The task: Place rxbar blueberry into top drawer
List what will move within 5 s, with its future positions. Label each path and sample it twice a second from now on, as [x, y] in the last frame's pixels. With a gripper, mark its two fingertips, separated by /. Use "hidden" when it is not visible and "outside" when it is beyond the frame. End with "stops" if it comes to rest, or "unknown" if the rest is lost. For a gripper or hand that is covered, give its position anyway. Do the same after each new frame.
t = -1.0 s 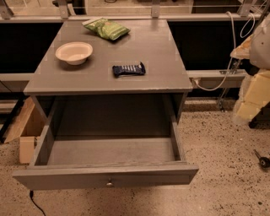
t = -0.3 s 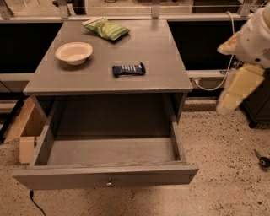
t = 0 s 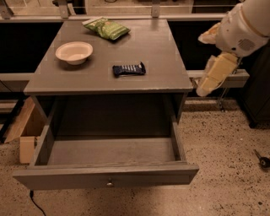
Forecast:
robot gripper: [200, 93]/[200, 39] [174, 72]/[173, 25] [169, 67]/[167, 20] [160, 66]/[162, 25] [151, 67]/[155, 33] [143, 74]/[146, 42] [134, 78]/[136, 49] [130, 78]/[130, 54] [129, 76]/[129, 65] [128, 75]/[128, 65] [130, 72]/[129, 62]

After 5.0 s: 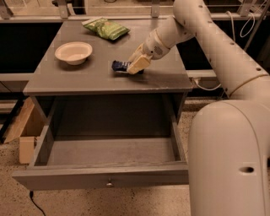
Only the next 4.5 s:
dark blue rxbar snack bar: [128, 67] [133, 62] [135, 68] [133, 74] [125, 94] [116, 122] [114, 135] [113, 140] [115, 141] [125, 151]
robot gripper: [130, 72]/[129, 62] [134, 67]/[135, 56] [137, 73]/[137, 61] [134, 79]/[135, 66] [126, 101]/[128, 86] [117, 128]/[120, 114] [115, 140]/[118, 128] [114, 145]/[117, 134] [116, 146]/[119, 134] [130, 152]/[140, 122]

